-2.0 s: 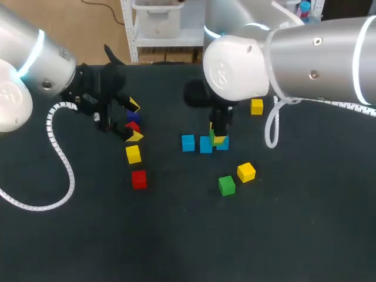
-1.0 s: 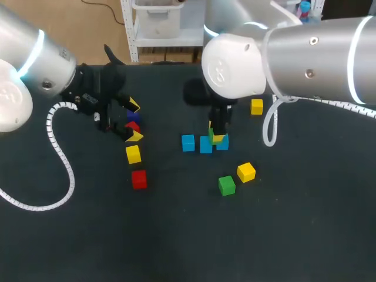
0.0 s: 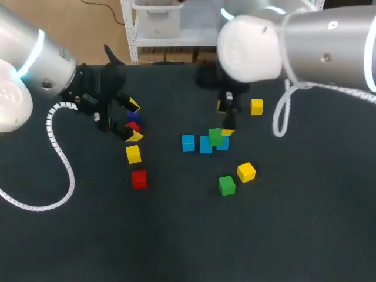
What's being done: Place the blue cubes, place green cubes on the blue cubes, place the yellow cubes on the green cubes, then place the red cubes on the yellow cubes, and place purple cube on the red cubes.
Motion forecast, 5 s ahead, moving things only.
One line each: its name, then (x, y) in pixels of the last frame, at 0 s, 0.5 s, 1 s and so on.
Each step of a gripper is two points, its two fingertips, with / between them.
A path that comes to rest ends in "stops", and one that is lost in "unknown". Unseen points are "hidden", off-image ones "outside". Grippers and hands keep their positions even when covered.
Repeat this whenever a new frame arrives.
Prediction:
robot's left gripper: (137, 110)/(140, 137) (137, 110)/(140, 137) (137, 110)/(140, 137) (137, 110)/(140, 137) (142, 119)/(145, 145) (164, 131)/(172, 161) (171, 145)/(181, 174) (172, 145)/(181, 173) (175, 149)/(185, 177) (195, 148)/(202, 176) (188, 142)/(195, 170)
robot's right gripper: (227, 134)/(223, 112) (254, 133)/(251, 110) (269, 145)/(263, 120) (290, 139)/(281, 113) (293, 132)/(283, 107) (293, 132)/(283, 107) (289, 135)/(277, 110) (274, 128)/(265, 103) stops

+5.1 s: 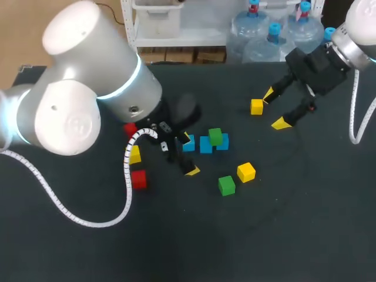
green cube: (227, 186) (227, 186) (227, 186) (227, 186) (227, 186) (227, 186) (227, 186) (227, 186) (227, 186) (221, 178) (213, 168)
robot's left gripper: (187, 143)/(194, 170) (205, 142)/(209, 172) (232, 158)/(241, 189) (224, 172)/(237, 201) (221, 176)/(233, 203) (222, 174)/(235, 202) (224, 175)/(237, 203) (220, 176)/(233, 204) (221, 177)/(233, 204) (223, 186)/(227, 195) (218, 170)/(220, 179)

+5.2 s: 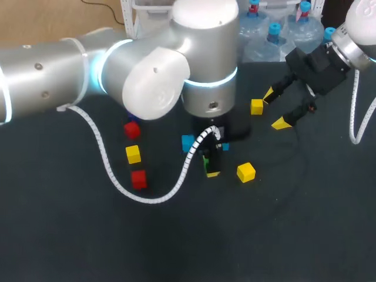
green cube: (210, 164) (196, 152) (190, 140) (192, 132) (194, 132) (196, 133) (196, 134) (196, 134) (196, 134) (194, 135) (194, 136)
robot's left gripper: (209, 163)/(211, 173) (194, 151)/(197, 160) (187, 140)/(189, 149) (192, 131)/(193, 139) (194, 133)/(195, 141) stops

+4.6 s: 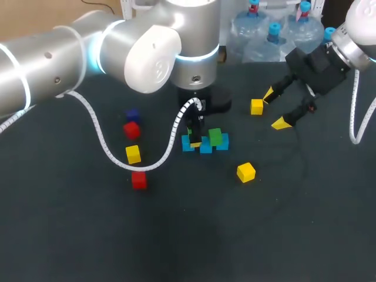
robot's left gripper: (193, 136)/(194, 144) (193, 134)/(195, 145) (196, 125)/(201, 150) (186, 123)/(191, 148) (178, 130)/(179, 156) (174, 125)/(175, 151) (156, 126)/(159, 153) (142, 130)/(147, 157) stops
robot's right gripper: (274, 126)/(266, 102) (274, 126)/(266, 102) (274, 126)/(266, 102) (274, 126)/(266, 102) (274, 126)/(266, 102) (274, 126)/(266, 102) (274, 126)/(266, 102) (274, 126)/(266, 102) (274, 126)/(266, 102) (277, 144)/(260, 120) (263, 170)/(248, 144)

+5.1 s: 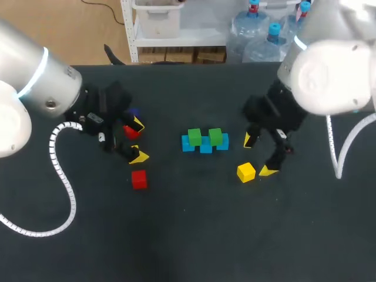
yellow cube: (246, 172) (246, 172) (246, 172) (246, 172) (246, 172) (246, 172) (245, 166) (234, 146) (214, 132) (206, 129) (208, 130)
robot's right gripper: (262, 173)/(248, 147) (263, 178)/(247, 151) (256, 181)/(241, 155) (254, 180)/(241, 153) (254, 185)/(242, 156) (252, 183)/(241, 159) (248, 174)/(244, 164) (238, 150)/(235, 140) (213, 137)/(210, 126) (208, 133)/(206, 123) (210, 135)/(208, 126)

